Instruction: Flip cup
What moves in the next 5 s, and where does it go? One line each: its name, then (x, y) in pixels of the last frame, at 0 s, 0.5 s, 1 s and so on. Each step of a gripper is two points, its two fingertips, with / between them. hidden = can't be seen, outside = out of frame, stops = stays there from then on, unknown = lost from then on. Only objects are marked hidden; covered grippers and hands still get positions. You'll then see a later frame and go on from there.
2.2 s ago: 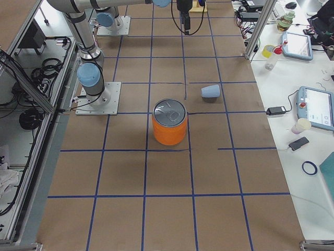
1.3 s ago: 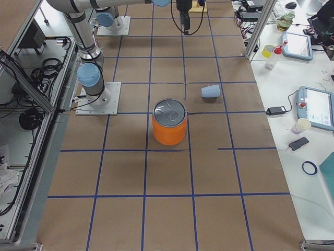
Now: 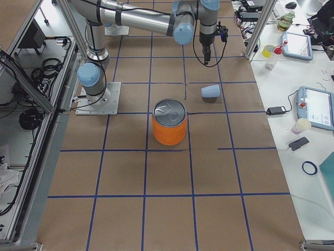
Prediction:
light blue cup: (210, 92) (210, 92) (210, 92) (209, 87) (205, 69) (200, 50) (197, 50) (194, 49) stops
robot's right gripper: (204, 52)/(206, 63) (213, 76)/(216, 87) (212, 87)/(215, 98) (212, 87)/(215, 96) (207, 67)/(214, 73) (197, 49)/(206, 51) (190, 47)/(200, 45) (188, 50)/(197, 48) (186, 51)/(197, 48) (186, 42)/(198, 39) (184, 30)/(197, 28)

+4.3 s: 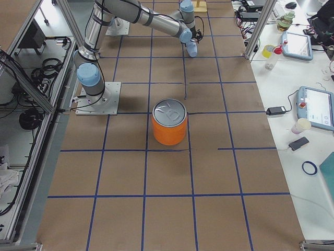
robot's left gripper: outside outside outside outside (181, 0)/(184, 1) (188, 19)/(191, 18) (192, 31)/(195, 28) (192, 40)/(196, 36) (191, 43)/(196, 39) (191, 46)/(196, 41) (194, 44)/(195, 43)
robot's right gripper: (186, 47)/(198, 44) (185, 34)/(198, 32) (181, 26)/(194, 27) (175, 25)/(186, 31) (171, 25)/(177, 34) (172, 25)/(175, 35) (181, 26)/(182, 36) (185, 28)/(186, 39) stops

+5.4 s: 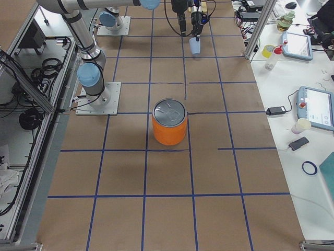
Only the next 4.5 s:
light blue cup: (195, 46) (198, 37) (201, 28) (204, 18) (203, 19) stops
robot's left gripper: (198, 42)/(198, 42) (203, 34)/(203, 34) (204, 27)/(205, 28) (204, 18)/(204, 19) (202, 18)/(202, 19) (201, 21)/(201, 21) (201, 19)/(200, 22) (200, 9)/(199, 14) outside outside

